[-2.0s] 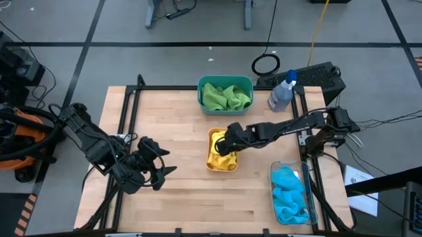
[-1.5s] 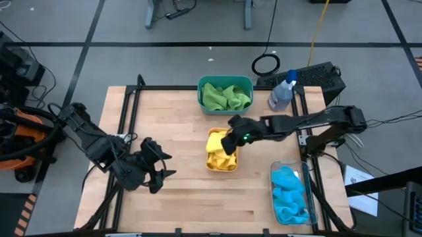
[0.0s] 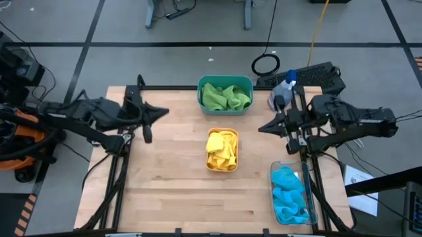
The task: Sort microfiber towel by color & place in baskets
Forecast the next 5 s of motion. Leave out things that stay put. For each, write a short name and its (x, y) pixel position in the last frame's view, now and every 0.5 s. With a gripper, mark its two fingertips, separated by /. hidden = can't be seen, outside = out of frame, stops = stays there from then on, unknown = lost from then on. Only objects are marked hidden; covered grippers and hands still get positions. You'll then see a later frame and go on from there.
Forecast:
robot's left gripper: (168, 108)/(168, 108) (173, 128)/(173, 128) (171, 133)/(171, 133) (176, 145)/(176, 145) (173, 146)/(173, 146) (169, 145)/(169, 145) (166, 146)/(166, 146) stops
robot's right gripper: (258, 130)/(258, 130) (255, 140)/(255, 140) (256, 141)/(256, 141) (255, 144)/(255, 144) (256, 146)/(256, 146) (256, 146)/(256, 146) (256, 146)/(256, 146) (259, 145)/(259, 145) (264, 142)/(264, 142) stops

